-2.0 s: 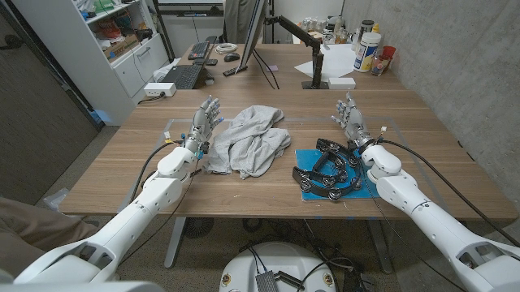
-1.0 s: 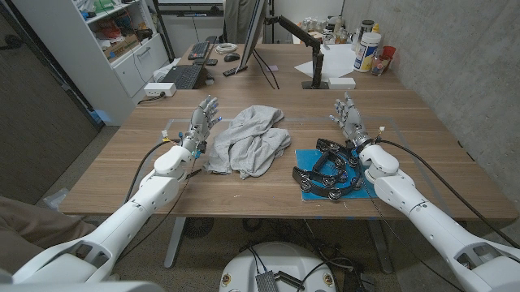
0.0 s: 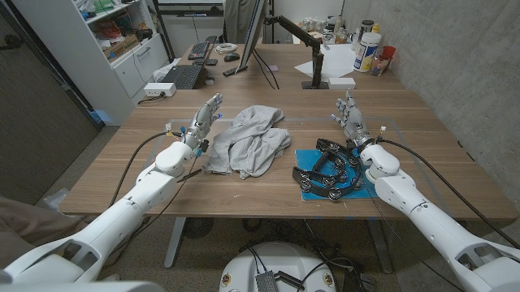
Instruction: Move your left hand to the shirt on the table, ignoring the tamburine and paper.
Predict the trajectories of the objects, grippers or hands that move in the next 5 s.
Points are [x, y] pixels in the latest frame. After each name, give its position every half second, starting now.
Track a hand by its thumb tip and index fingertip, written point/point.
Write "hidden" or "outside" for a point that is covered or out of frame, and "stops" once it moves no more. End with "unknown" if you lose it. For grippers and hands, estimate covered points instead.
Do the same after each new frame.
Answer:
left robot hand: [220, 115]/[219, 94] [220, 111]/[223, 92] [222, 105]/[228, 90] [231, 96]/[235, 88] [239, 95]/[240, 87] [247, 94]/[245, 86] [251, 96]/[247, 87] [252, 98]/[249, 87] [253, 101]/[249, 89] [255, 104]/[249, 90] [257, 106]/[251, 91]

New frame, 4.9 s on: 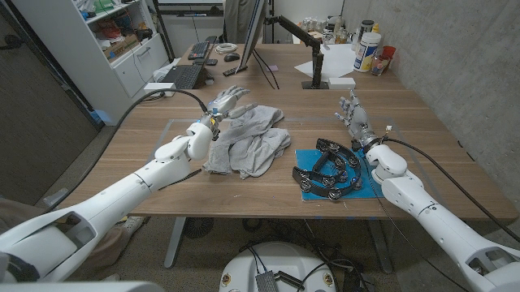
left robot hand: [256, 105]/[250, 91] [261, 108]/[255, 94] [265, 110]/[259, 96] [267, 114]/[262, 99] [264, 118]/[264, 101] [264, 119]/[265, 103] [265, 120]/[265, 105] [265, 122]/[264, 105] [265, 123]/[263, 106] [264, 124]/[265, 108] [263, 127]/[266, 109]

